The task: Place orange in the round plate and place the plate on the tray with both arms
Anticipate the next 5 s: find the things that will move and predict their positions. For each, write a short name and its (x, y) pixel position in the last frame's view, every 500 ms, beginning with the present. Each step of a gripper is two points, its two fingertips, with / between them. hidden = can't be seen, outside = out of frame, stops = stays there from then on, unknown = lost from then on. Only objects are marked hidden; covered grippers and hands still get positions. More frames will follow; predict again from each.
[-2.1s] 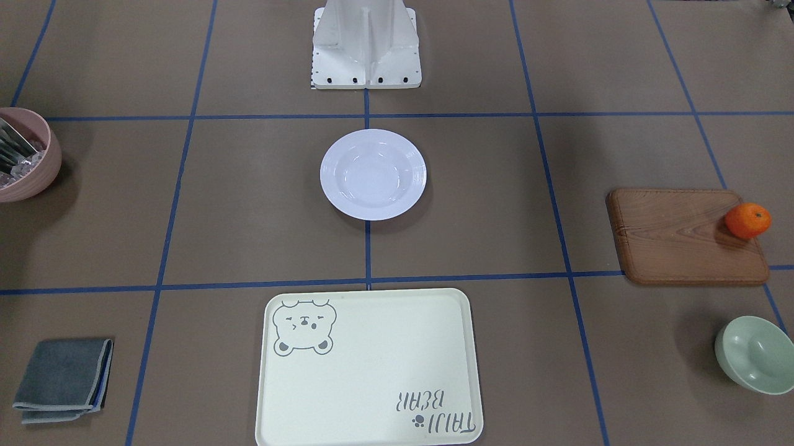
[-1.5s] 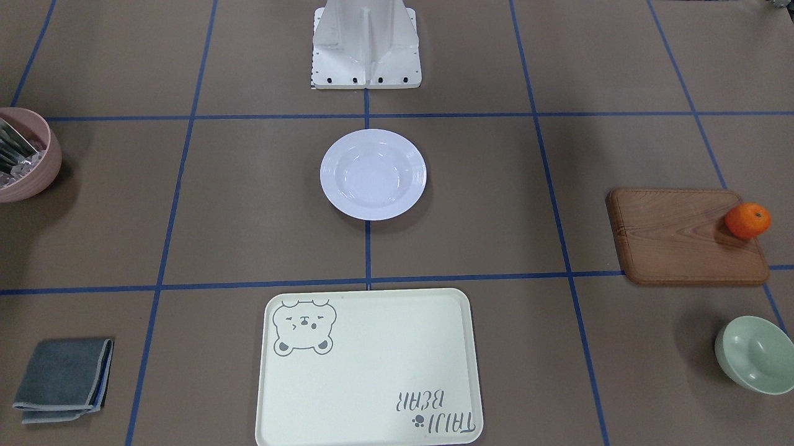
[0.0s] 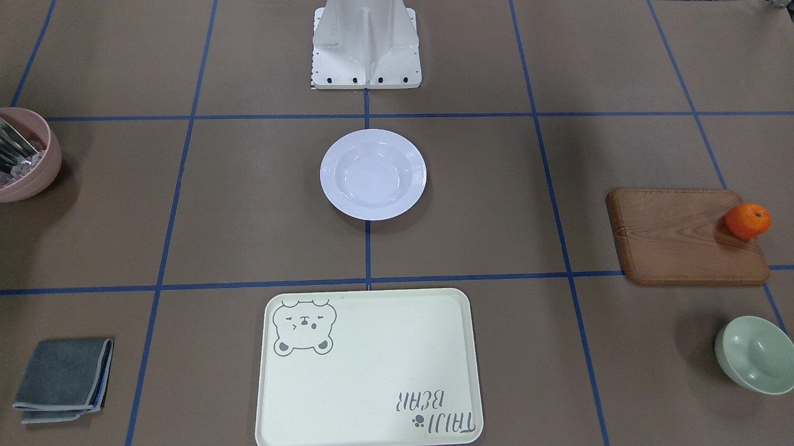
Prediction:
orange: (747, 221) (747, 221) (747, 221) (747, 221) (747, 221) (748, 221) (748, 221) (749, 221) (750, 222) (735, 232) (709, 247)
robot's left gripper: outside outside/(789, 198) outside/(751, 206) (787, 211)/(743, 209) (783, 223)/(740, 221) (772, 224)/(730, 221) (770, 220)/(729, 218) (774, 220)/(733, 219) (767, 223)/(734, 221) (764, 225)/(728, 223) (733, 242)/(695, 244)

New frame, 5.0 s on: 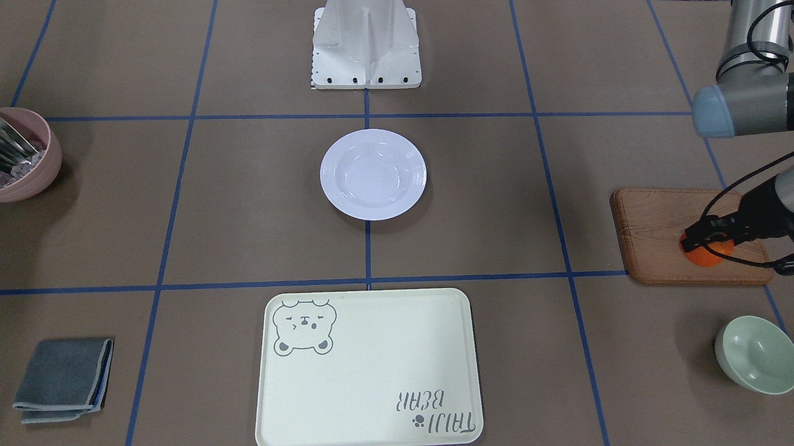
orange: (707, 248) (591, 218) (475, 188) (406, 174) (387, 178) (373, 181) stops
robot's left gripper: (725, 242)/(688, 245) (583, 226)/(549, 233) (456, 176)/(422, 184) (420, 157)/(387, 163) (393, 166)/(361, 172) (392, 176)/(360, 182) (404, 162)/(364, 167) (430, 148)/(385, 152) (457, 159)/(411, 165) (470, 162)/(425, 169) (482, 167)/(437, 176)
robot's right gripper: outside outside outside outside outside outside outside outside (98, 195)/(52, 199) (232, 191)/(194, 194) (284, 181)/(248, 187)

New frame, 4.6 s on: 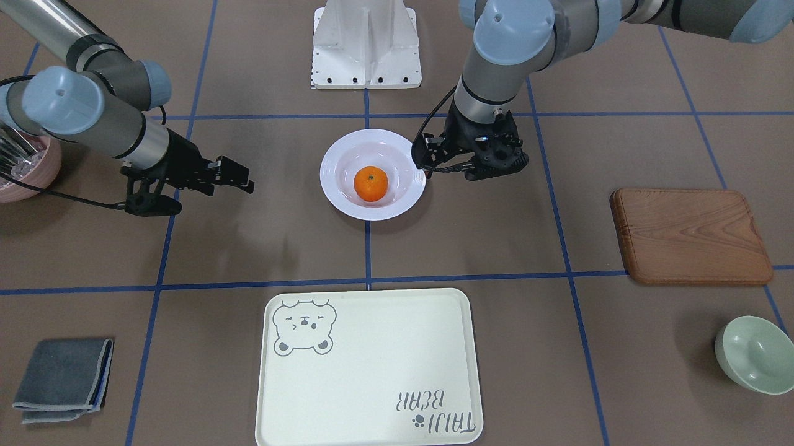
robot's left gripper: (475, 164)/(430, 172) (482, 167)/(437, 176) (486, 169)/(441, 178) stops
robot's right gripper: (251, 189)/(214, 193) (291, 179)/(254, 185) (318, 172)/(284, 183) (335, 165)/(302, 179) (345, 162)/(313, 177) (354, 165)/(322, 180) (355, 167)/(323, 182) (360, 170)/(328, 184) (362, 169)/(330, 184) (363, 170)/(332, 184) (365, 172)/(343, 182)

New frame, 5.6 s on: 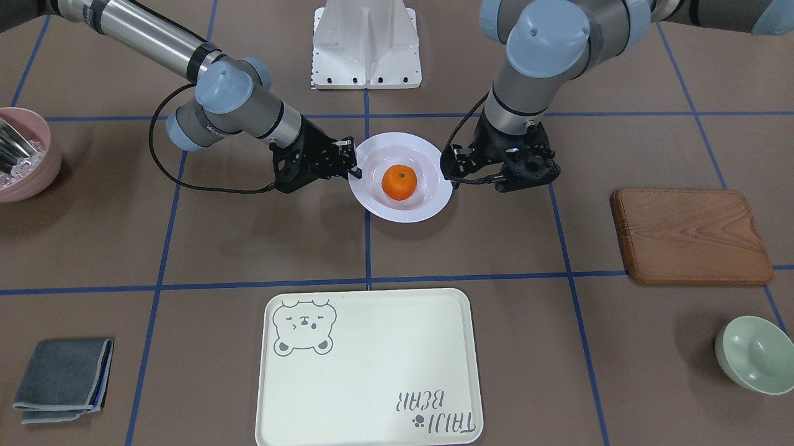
orange: (399, 182) (403, 182) (421, 179) (436, 187) (438, 211) (440, 235) (426, 273) (386, 333) (377, 360) (381, 375) (385, 380)
round white plate: (401, 177) (403, 177) (411, 176) (417, 186) (417, 206) (417, 226) (401, 262) (360, 324) (353, 351) (359, 366) (364, 371)
robot's left gripper: (503, 174)/(457, 183) (533, 177)/(485, 185) (540, 178)/(492, 187) (542, 179)/(494, 188) (554, 178)/(506, 187) (589, 174)/(539, 183) (611, 176)/(559, 186) (626, 176)/(573, 186) (630, 177)/(577, 187) (637, 178)/(583, 189) (640, 179)/(586, 190)
robot's right gripper: (360, 176)/(354, 179) (364, 173)/(360, 175) (374, 170)/(373, 170) (386, 165)/(384, 166) (382, 174)/(381, 174) (380, 189)/(378, 190) (356, 227)/(355, 228) (316, 285)/(315, 285) (320, 331)/(319, 331) (330, 336)/(329, 335) (336, 328)/(336, 327)

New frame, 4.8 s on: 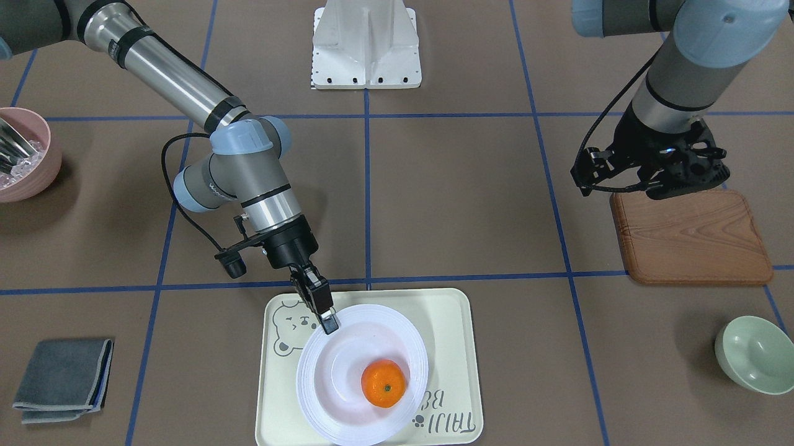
orange: (383, 383) (387, 376) (390, 370) (392, 365) (390, 362) (385, 360) stops
round white plate: (362, 374) (366, 368) (370, 362) stops
robot's left gripper: (639, 178)/(585, 189) (640, 179)/(586, 190) (640, 179)/(587, 190) (640, 179)/(587, 190) (640, 179)/(587, 190) (643, 179)/(589, 191) (663, 176)/(606, 184) (723, 163)/(663, 169) outside/(753, 162) outside outside
robot's right gripper: (333, 332)/(332, 331) (339, 324)/(338, 324) (342, 321)/(341, 320) (341, 318)/(339, 317) (336, 323)/(321, 315) (310, 313)/(274, 300) (233, 295)/(188, 286) (136, 273)/(78, 271) outside outside outside

